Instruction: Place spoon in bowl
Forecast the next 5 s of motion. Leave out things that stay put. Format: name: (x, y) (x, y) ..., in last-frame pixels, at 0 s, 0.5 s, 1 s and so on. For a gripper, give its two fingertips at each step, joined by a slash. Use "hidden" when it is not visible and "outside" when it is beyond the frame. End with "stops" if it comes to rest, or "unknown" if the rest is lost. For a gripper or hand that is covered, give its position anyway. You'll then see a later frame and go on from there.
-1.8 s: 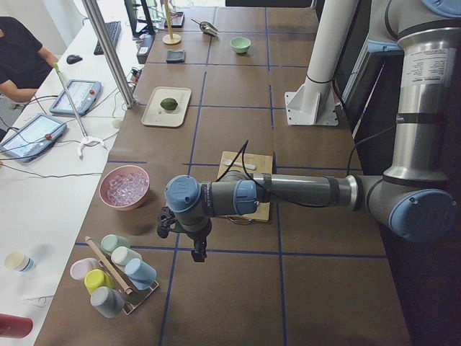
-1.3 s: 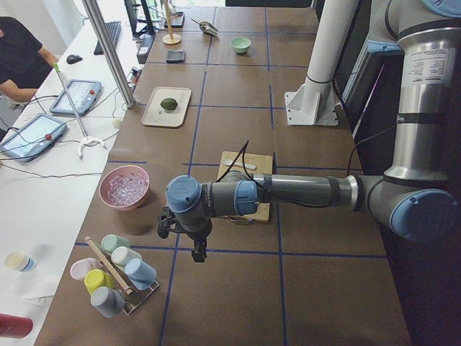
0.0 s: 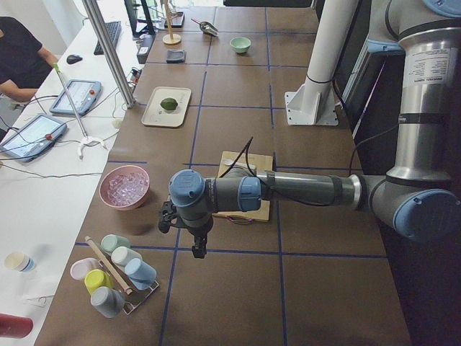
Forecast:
green bowl: (241, 45) (241, 45) (241, 45) (241, 45) (241, 45) (238, 37) (235, 28) (233, 30) (233, 57) (233, 84) (233, 97)
robot's right gripper: (225, 7)/(226, 2) (231, 17)/(233, 12) (238, 36)/(239, 31) (242, 44)/(243, 38) (243, 45)/(243, 41) (242, 41)/(243, 41) (239, 26)/(239, 26) (234, 21)/(234, 21) (233, 55)/(233, 55) (235, 87)/(236, 87) (236, 93)/(236, 93)

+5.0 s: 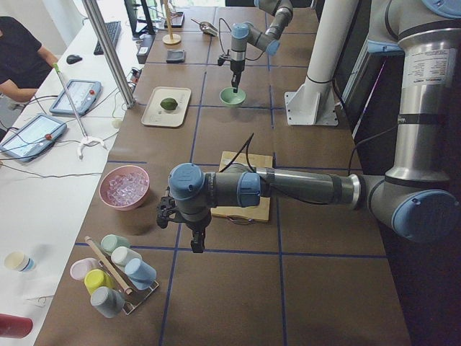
robot's left gripper: (202, 248)/(205, 221) (202, 247)/(205, 221) (199, 238)/(203, 212) (213, 182)/(218, 162) (229, 161)/(232, 143) (232, 164)/(234, 148) (236, 168)/(238, 153) (236, 169)/(238, 154) (237, 170)/(238, 156) stops
robot's right gripper: (236, 93)/(236, 93) (236, 95)/(237, 91) (235, 93)/(238, 86) (233, 84)/(237, 77) (220, 62)/(223, 55) (215, 31)/(215, 25) (218, 24)/(217, 18) stops

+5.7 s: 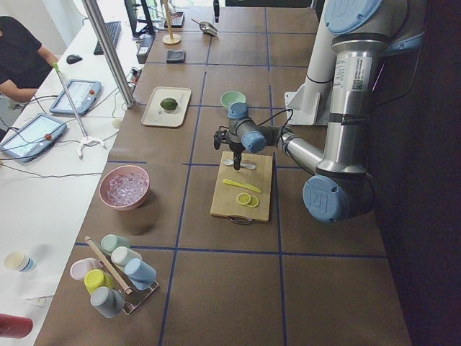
white spoon: (238, 164) (238, 163) (238, 146) (238, 128) (238, 111) (238, 97) (240, 99) (240, 101) (239, 102) hidden hidden
robot's left gripper: (238, 171)/(239, 161) (238, 166)/(238, 163) (240, 161)/(240, 159) (242, 140)/(242, 138) (239, 110)/(238, 108) (239, 97)/(238, 95) (239, 97)/(238, 95) (240, 99)/(236, 88) (237, 106)/(234, 93) (225, 125)/(226, 111) (217, 154)/(220, 138)
robot's right gripper: (218, 24)/(217, 18) (218, 24)/(217, 17) (218, 23)/(217, 17) (217, 22)/(217, 16) (218, 21)/(218, 15) (222, 16)/(220, 9) (223, 14)/(221, 8) (224, 14)/(222, 8) (228, 12)/(226, 6) (232, 7)/(230, 2) (229, 5)/(228, 0)

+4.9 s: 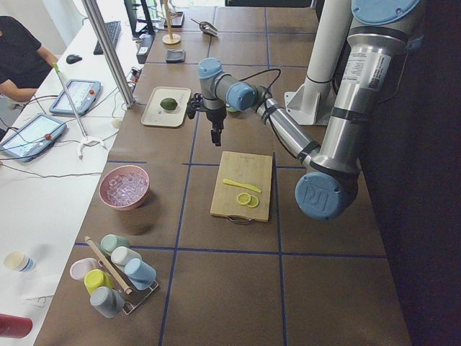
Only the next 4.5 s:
robot's left gripper: (219, 146)/(222, 131) (207, 180)/(214, 162) (195, 228)/(204, 204) (206, 264)/(215, 238) (210, 269)/(217, 242) (211, 262)/(216, 235) stops

